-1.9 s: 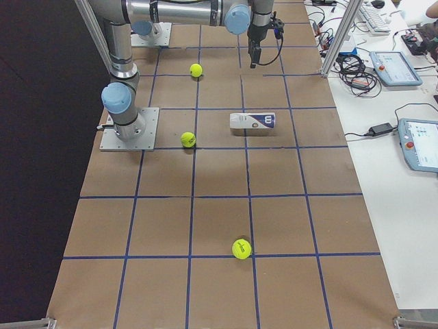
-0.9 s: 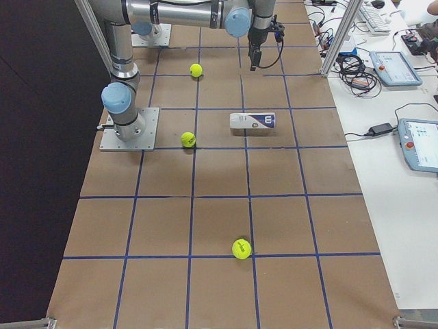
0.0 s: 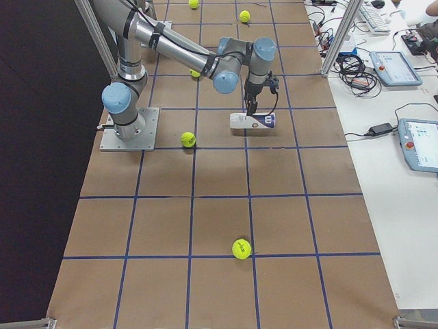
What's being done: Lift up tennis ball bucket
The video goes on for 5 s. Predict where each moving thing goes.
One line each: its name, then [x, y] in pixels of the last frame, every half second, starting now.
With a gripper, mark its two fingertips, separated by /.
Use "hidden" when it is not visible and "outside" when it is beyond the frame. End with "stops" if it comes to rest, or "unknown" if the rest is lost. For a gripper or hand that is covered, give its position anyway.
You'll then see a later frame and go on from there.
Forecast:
white and blue tennis ball can: [253, 121] [253, 121] [253, 121] [253, 120] [256, 109] [260, 86] [264, 68] [266, 66] [267, 67] stops
robot's left gripper: outside outside outside outside outside outside outside outside outside outside [238, 6]/[238, 14]
robot's right gripper: [246, 101]/[249, 116] [248, 111]/[249, 126] [249, 114]/[250, 129] [250, 116]/[251, 129] [252, 111]/[254, 119] [256, 80]/[263, 85] [259, 69]/[269, 70] [261, 67]/[271, 66] [261, 68]/[272, 66] [259, 68]/[275, 65] [265, 61]/[281, 58]

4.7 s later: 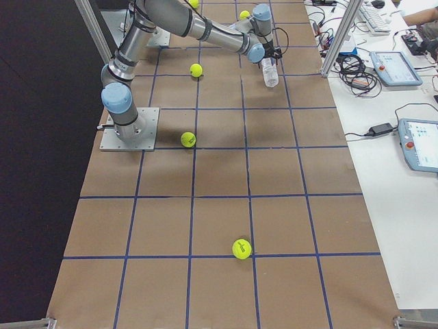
white and blue tennis ball can: [269, 69] [269, 69] [268, 69] [268, 69] [269, 69] [269, 69] [269, 65] [270, 59] [270, 51] [270, 44] [270, 44]
robot's left gripper: outside/[234, 1] [242, 15]/[243, 23] [255, 40]/[258, 44] [263, 49]/[267, 50] [266, 53]/[270, 53] [268, 54]/[269, 54] [270, 46]/[270, 46] [271, 43]/[271, 43] [269, 37]/[268, 37] stops
robot's right gripper: [260, 67]/[276, 64] [269, 57]/[286, 55] [271, 55]/[285, 62] [260, 56]/[270, 68] [256, 55]/[260, 69] [256, 55]/[258, 69] stops

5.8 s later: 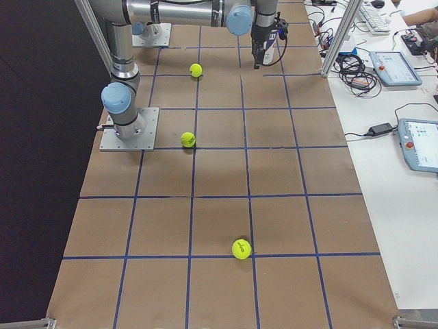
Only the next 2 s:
robot's left gripper: outside/[256, 9] outside outside stops

